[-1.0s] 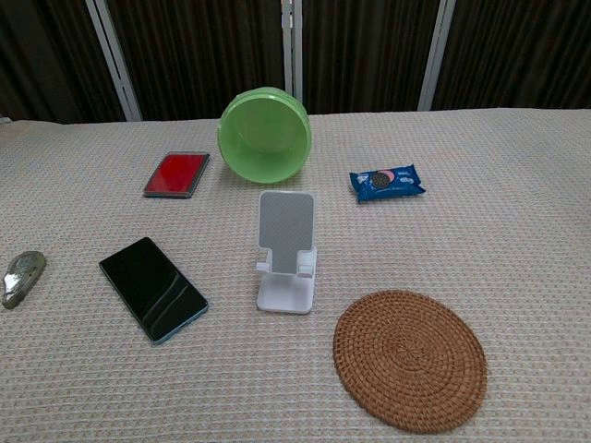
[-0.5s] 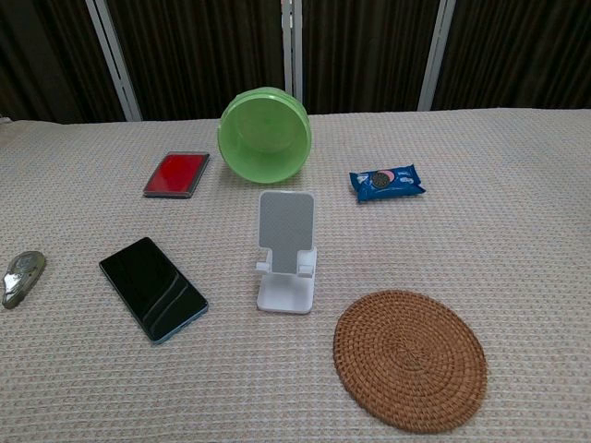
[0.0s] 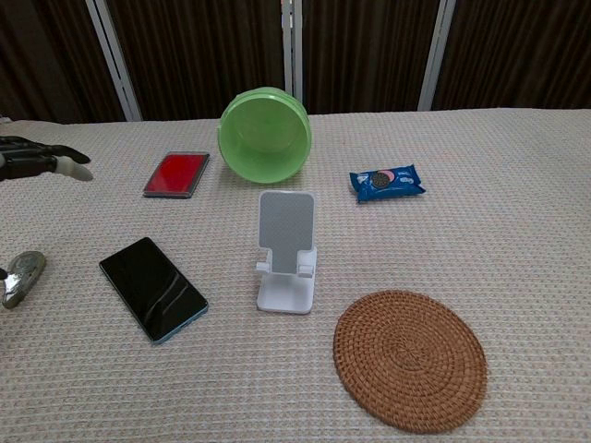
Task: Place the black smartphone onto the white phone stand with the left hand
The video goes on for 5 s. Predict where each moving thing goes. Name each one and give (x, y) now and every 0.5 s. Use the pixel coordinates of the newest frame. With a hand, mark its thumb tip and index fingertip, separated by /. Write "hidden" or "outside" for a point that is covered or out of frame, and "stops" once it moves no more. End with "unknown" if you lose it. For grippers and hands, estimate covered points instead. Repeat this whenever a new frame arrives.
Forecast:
black smartphone: (153, 289) (153, 289) (156, 287) (154, 244) (193, 188) (255, 168) (273, 173) (286, 182) (286, 194) (288, 204) (287, 204)
left hand: (5, 274)/(66, 150) (117, 312)/(183, 224) (135, 321)/(183, 252) (142, 282)/(178, 212) (175, 220)/(217, 142) (221, 186)/(284, 115) (237, 177)/(311, 150) (250, 186)/(328, 170) (249, 199)/(344, 186) (248, 198)/(363, 181) (249, 157)/(372, 117)

